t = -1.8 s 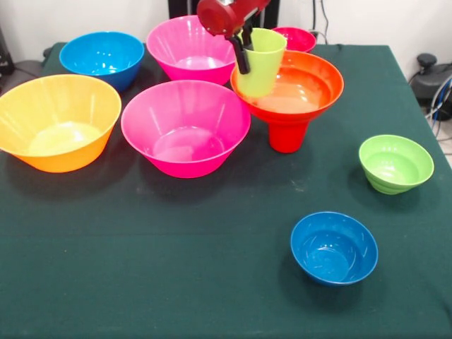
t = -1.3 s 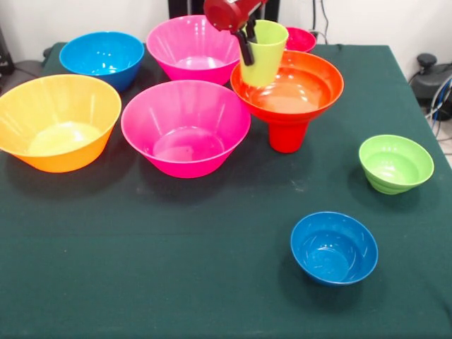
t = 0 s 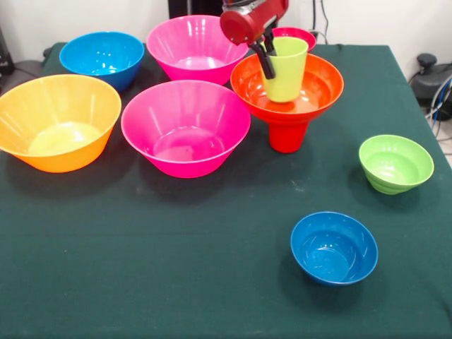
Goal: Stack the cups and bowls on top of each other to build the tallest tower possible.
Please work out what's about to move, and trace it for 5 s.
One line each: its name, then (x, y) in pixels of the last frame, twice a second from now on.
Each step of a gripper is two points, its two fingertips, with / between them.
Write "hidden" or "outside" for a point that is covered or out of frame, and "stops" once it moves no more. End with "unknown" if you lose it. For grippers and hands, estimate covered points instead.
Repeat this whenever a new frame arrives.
gripper: (278, 71)/(278, 71) (282, 72)/(282, 72) (286, 73)/(286, 73) (288, 74)/(288, 74) (287, 74)/(287, 74) (287, 75)/(287, 75) (287, 75)/(287, 75) (292, 70)/(279, 83) (292, 71)/(279, 85) (292, 70)/(280, 84) (289, 68)/(276, 81)

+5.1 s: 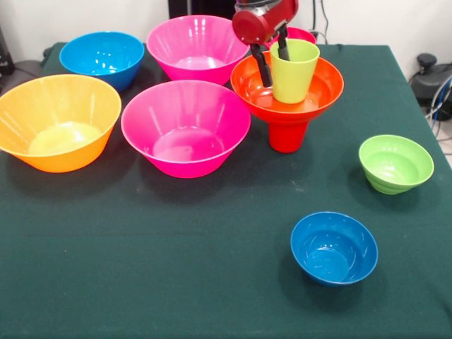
gripper: (288, 68)/(275, 80) (286, 60)/(272, 73) (289, 55)/(274, 69) (287, 41)/(272, 55) (285, 27)/(269, 41) (274, 32)/(255, 46) (245, 53)/(223, 68) (217, 60)/(191, 76) (190, 48)/(160, 67) (163, 56)/(130, 74) (157, 77)/(126, 95)

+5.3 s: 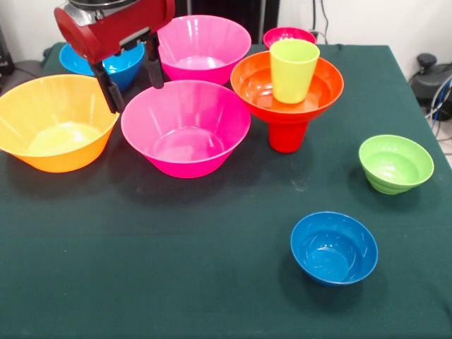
gripper: (160, 86)/(130, 105) (162, 90)/(133, 108) (170, 92)/(141, 111) (178, 102)/(147, 121) (183, 110)/(151, 129) (190, 132)/(157, 151) (212, 149)/(180, 168) (256, 157)/(226, 177) (296, 157)/(270, 178) (340, 149)/(319, 169) (400, 135)/(381, 153)

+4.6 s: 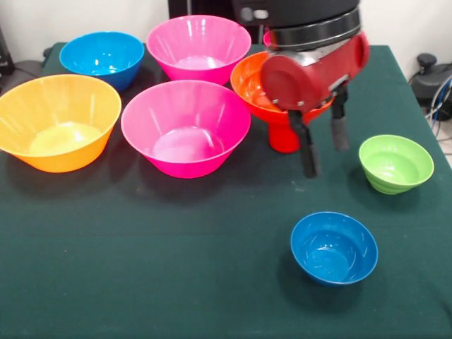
gripper: (347, 147)/(326, 166) (407, 135)/(388, 152) (434, 136)/(418, 152) (398, 151)/(383, 165) (365, 164)/(348, 178) (355, 172)/(338, 186) (342, 176)/(325, 190) (353, 172)/(335, 187) (385, 160)/(367, 174) (387, 160)/(368, 175) (381, 165)/(363, 180)

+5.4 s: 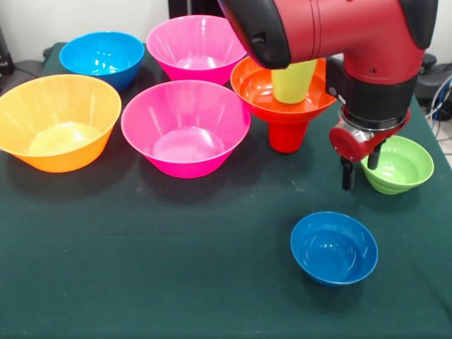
small green bowl: (395, 164) (398, 162) (395, 165) (398, 169) (411, 177) stops
gripper: (371, 168)/(353, 183) (362, 168)/(343, 183) (358, 160)/(340, 175) (366, 153)/(348, 168) (398, 139)/(380, 155) (419, 142)/(400, 159) (414, 146)/(396, 163) (409, 155)/(392, 171) (405, 161)/(388, 177) (400, 174)/(384, 190) (397, 181)/(380, 197)

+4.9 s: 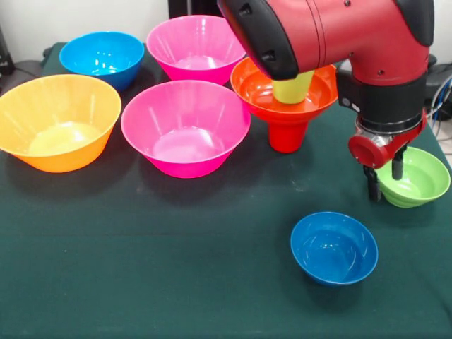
small green bowl: (411, 177) (411, 177) (411, 177) (408, 175) (410, 175) (405, 172) (404, 158) (394, 142) (374, 118) (352, 82) (334, 48)
gripper: (400, 178)/(383, 193) (395, 182)/(379, 197) (392, 182)/(376, 197) (385, 188)/(377, 195) (388, 190)/(388, 190) (386, 189)/(386, 190) (387, 175)/(387, 175) (379, 160)/(379, 160) (356, 136)/(356, 136) (323, 98)/(323, 98) (311, 64)/(311, 64)

